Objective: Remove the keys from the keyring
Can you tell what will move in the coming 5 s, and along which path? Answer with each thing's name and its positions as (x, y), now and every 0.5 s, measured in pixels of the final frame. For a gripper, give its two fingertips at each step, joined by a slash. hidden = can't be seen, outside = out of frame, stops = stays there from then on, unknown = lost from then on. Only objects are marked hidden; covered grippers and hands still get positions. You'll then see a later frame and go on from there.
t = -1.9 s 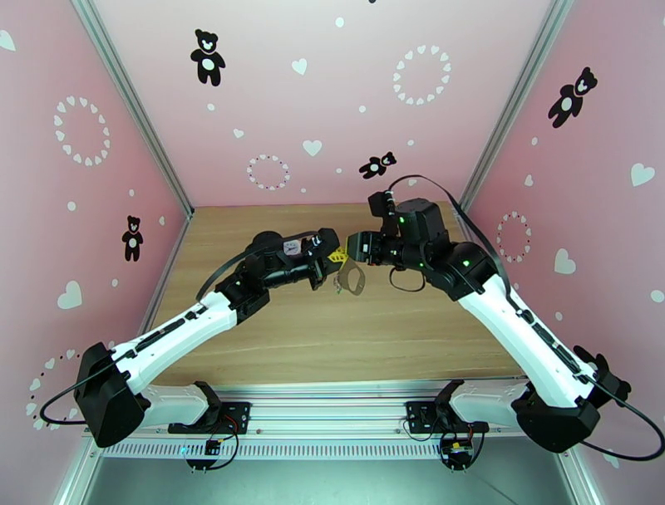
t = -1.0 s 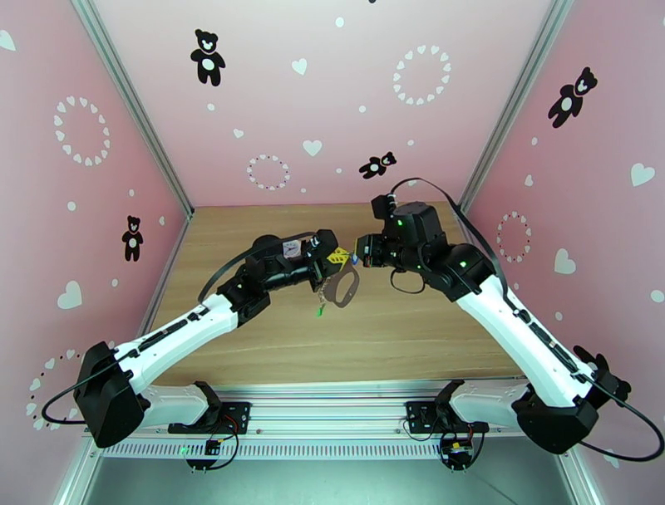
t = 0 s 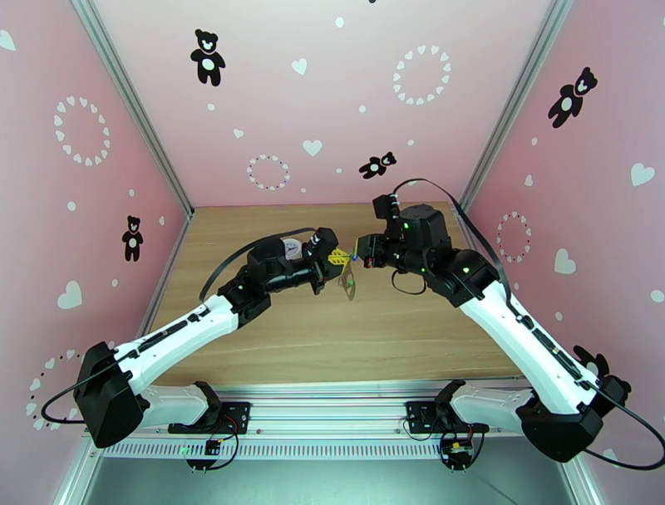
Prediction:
flat metal keyring holder with small rings: (348, 280) (351, 283) (354, 282) (355, 282) (353, 283) (353, 283) (361, 278) (362, 279) (358, 282) stops
key with green tag: (349, 290) (340, 304) (339, 300) (347, 296) (340, 302) (338, 304) (352, 294) (356, 295) (347, 302) (344, 297) (349, 292)

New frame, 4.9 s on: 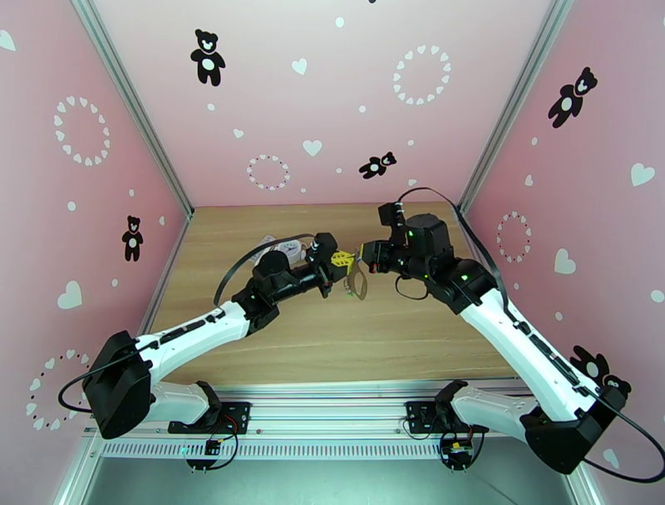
flat metal keyring holder with small rings: (356, 280) (354, 274) (346, 264) (340, 268) (334, 273) (327, 273) (332, 254) (336, 229) (337, 228) (333, 234) (332, 238)
key with blue tag: (359, 256) (356, 250) (356, 255) (359, 269) (362, 284) (364, 295) (366, 298) hidden (366, 298) stops
key with green tag: (349, 292) (350, 290) (334, 284) (331, 290) (328, 297) (310, 297) (324, 285) (341, 256) (348, 255) (335, 260) (324, 263)
left gripper: (354, 255)/(354, 258) (352, 250)/(352, 254) (348, 237)/(349, 240) (338, 246)/(340, 249) (329, 254)/(330, 258) (322, 257)/(323, 261) (326, 234)/(327, 237) (327, 206)/(328, 210) stops
right gripper: (361, 251)/(361, 256) (359, 247)/(359, 251) (356, 249)/(356, 254) (360, 264)/(360, 268) (363, 279)/(363, 283) (365, 290)/(365, 294) (367, 285)/(365, 294) (365, 275)/(353, 289) (353, 258)/(345, 277) (337, 257)/(331, 277) (328, 261)/(322, 279)

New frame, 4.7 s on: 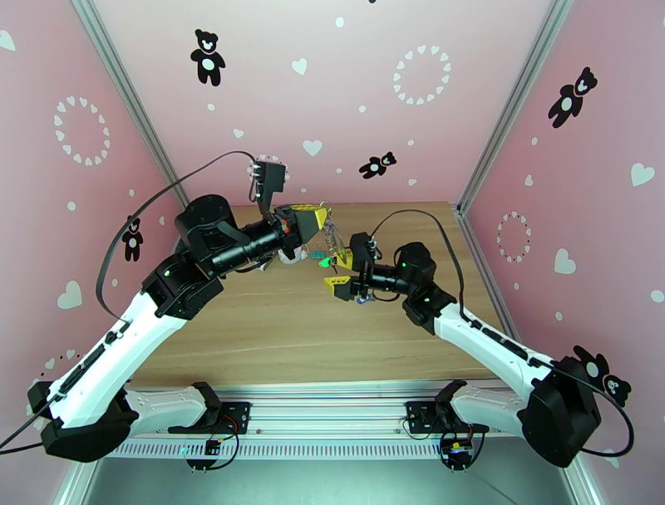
left gripper: (327, 209)/(327, 212) (327, 209)/(327, 212) (327, 209)/(327, 212) (326, 209)/(326, 212) (326, 207)/(326, 210) (326, 205)/(326, 208) (326, 205)/(326, 208) (325, 204)/(325, 207) (324, 203)/(324, 206) (324, 203)/(324, 206) (298, 224)/(301, 227)
right gripper: (330, 260)/(324, 280) (325, 262)/(321, 279) (320, 265)/(317, 278) (315, 267)/(314, 277) (314, 268)/(313, 276) (313, 269)/(312, 281) (313, 267)/(312, 281) (318, 268)/(316, 283) (317, 266)/(316, 278) (316, 265)/(316, 272) (321, 261)/(321, 265)

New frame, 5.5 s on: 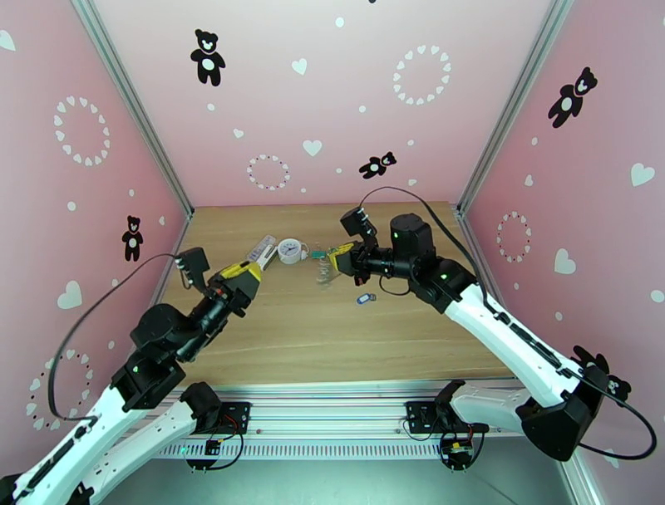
flat metal keyring holder with small rings: (327, 270) (317, 296) (343, 299) (342, 301) (336, 303) (331, 304) (330, 302) (334, 297) (334, 293) (328, 294) (329, 296)
key with green tag: (329, 255) hidden hidden hidden hidden (340, 292) stops
left gripper: (253, 261)/(259, 264) (237, 294)/(253, 297) (282, 286)/(294, 297) (308, 289)/(316, 305) (318, 284)/(326, 301) (326, 279)/(335, 296) (328, 275)/(338, 291) (325, 270)/(337, 285) (322, 267)/(334, 281) (322, 271)/(332, 284) (325, 275)/(334, 288)
right gripper: (329, 254)/(329, 258) (336, 263)/(337, 266) (345, 288)/(346, 291) (341, 290)/(342, 293) (337, 287)/(339, 291) (334, 285)/(336, 288) stops

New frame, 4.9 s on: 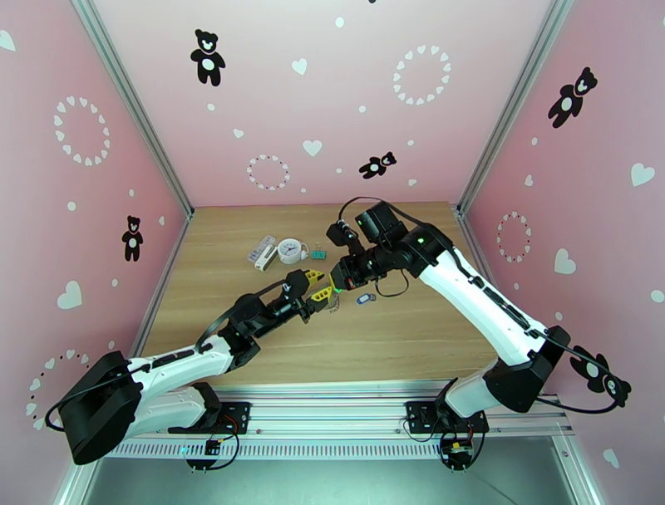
flat metal keyring holder with small rings: (328, 295) (331, 298) (327, 294) (328, 292) (330, 289) (332, 287) (332, 288) (330, 278) (331, 278) stops
left gripper: (324, 274)/(334, 288) (326, 276)/(334, 291) (323, 271)/(336, 289) (323, 269)/(336, 287) (322, 268)/(336, 286) (322, 267)/(337, 284) (324, 264)/(337, 278) (327, 263)/(335, 273) stops

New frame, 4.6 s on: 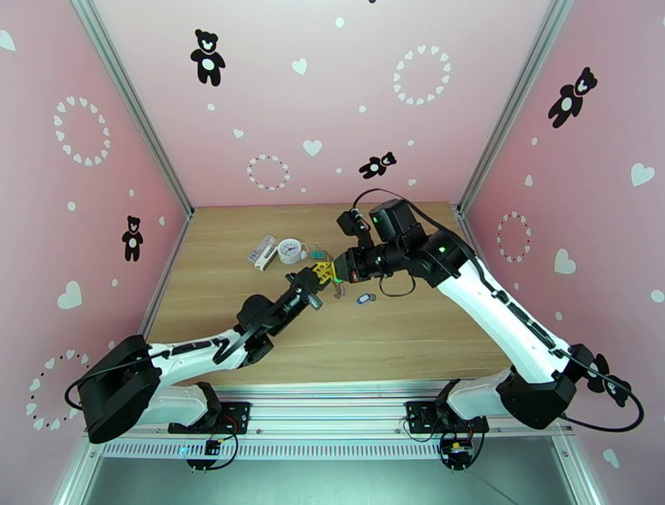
left gripper: (332, 264)/(335, 268) (334, 268)/(335, 272) (335, 272)/(336, 275) (337, 270)/(339, 273) (341, 274)/(342, 277) (340, 275)/(341, 278) (340, 276)/(341, 279) (341, 278)/(342, 281) (342, 279)/(343, 282) (342, 276)/(343, 279) (348, 279)/(349, 282)
right gripper: (334, 272)/(336, 276) (342, 273)/(342, 281) (351, 273)/(348, 286) (344, 280)/(340, 294) (337, 279)/(336, 290) (338, 276)/(338, 285) (342, 277)/(340, 286) (348, 276)/(345, 285) (356, 273)/(352, 282) (351, 276)/(345, 289) (347, 278)/(342, 288)

